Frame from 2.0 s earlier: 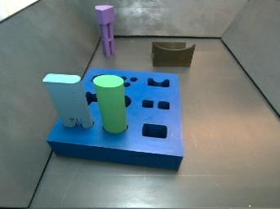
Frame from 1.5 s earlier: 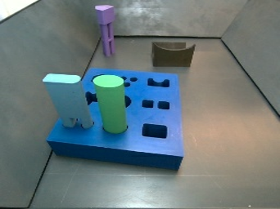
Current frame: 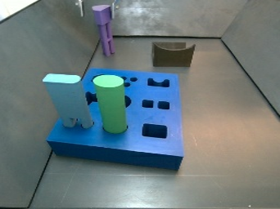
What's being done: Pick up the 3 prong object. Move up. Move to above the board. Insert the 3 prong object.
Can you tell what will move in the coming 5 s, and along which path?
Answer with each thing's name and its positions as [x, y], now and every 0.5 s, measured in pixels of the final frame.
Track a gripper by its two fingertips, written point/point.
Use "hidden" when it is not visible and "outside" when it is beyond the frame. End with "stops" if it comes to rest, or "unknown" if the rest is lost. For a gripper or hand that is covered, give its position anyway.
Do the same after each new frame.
purple three-prong peg: [105, 29] [102, 29] [101, 29] [101, 22] [100, 13] [96, 4] [95, 1] [95, 0] [105, 0] [118, 0] [132, 1]
gripper: [113, 18]/[86, 16] [106, 17]/[94, 16] [107, 16]/[95, 15] [107, 11]/[95, 10] outside outside outside outside outside outside outside

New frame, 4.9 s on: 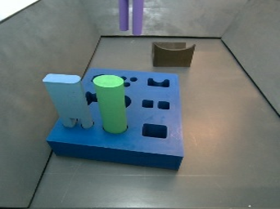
purple three-prong peg: [131, 1] [135, 1] [140, 1] [142, 3] [140, 8] [138, 15] [135, 26] [130, 38] [131, 40] [131, 42] [129, 44]
gripper: outside outside outside outside outside outside [143, 9]/[133, 3] [137, 24]/[127, 18] [140, 27]/[128, 22] [139, 27]/[126, 22] [137, 30]/[123, 25]

